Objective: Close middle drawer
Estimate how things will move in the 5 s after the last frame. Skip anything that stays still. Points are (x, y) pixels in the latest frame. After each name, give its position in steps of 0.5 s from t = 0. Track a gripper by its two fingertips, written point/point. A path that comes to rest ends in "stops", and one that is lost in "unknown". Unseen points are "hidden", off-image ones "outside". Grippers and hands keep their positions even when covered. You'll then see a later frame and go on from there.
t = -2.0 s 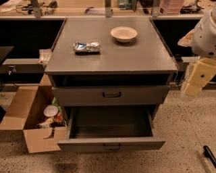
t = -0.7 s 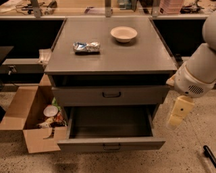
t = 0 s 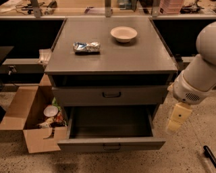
robot gripper: (170, 133)/(168, 129) (165, 147)/(163, 143) (163, 152)/(162, 148) (157, 162)/(156, 158) (150, 166)/(149, 162) (150, 160)/(149, 156) (150, 158)/(148, 154) (147, 160)/(145, 157) (143, 156)/(141, 153) (142, 152)/(140, 149) (141, 151)/(139, 148)

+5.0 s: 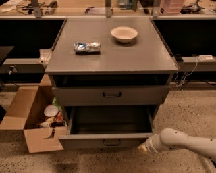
grey drawer with black handle: (111, 125) (111, 124) (111, 123) (111, 122) (111, 121) (111, 120) (111, 120) (110, 118) (110, 117) stops
robot gripper: (141, 151)/(139, 148) (140, 149)/(137, 145) (139, 146)/(136, 142) (139, 144)/(136, 140) (138, 143)/(135, 139) (138, 141)/(135, 137) (137, 140)/(134, 136) (136, 138)/(133, 133) (136, 136)/(133, 132) (135, 135)/(133, 131) (136, 134)/(133, 130)

